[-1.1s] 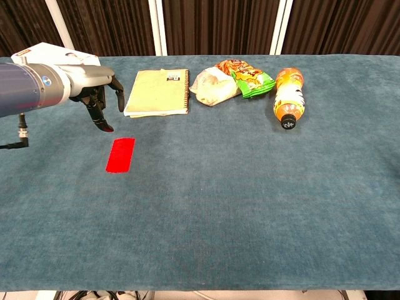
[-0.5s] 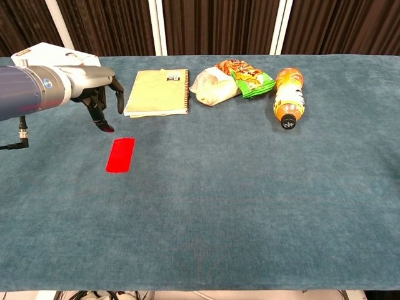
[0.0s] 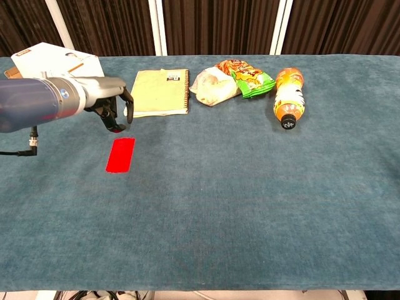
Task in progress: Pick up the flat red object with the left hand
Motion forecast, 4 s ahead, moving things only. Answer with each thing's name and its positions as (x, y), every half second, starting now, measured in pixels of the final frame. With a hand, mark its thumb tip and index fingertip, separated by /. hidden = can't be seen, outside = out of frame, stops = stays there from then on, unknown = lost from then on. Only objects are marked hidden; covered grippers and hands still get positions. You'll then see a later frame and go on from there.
flat red strip: (121, 155) (121, 155) (121, 155) (121, 155) (121, 155) (121, 155) (121, 154) (120, 151) (131, 121)
left robot hand: (123, 128)/(129, 122) (125, 139)/(131, 132) (126, 140)/(131, 132) (126, 142)/(131, 134) (126, 145)/(131, 137) (126, 144)/(128, 137) (126, 143)/(127, 136) (123, 137)/(125, 132) (125, 105)/(127, 100)

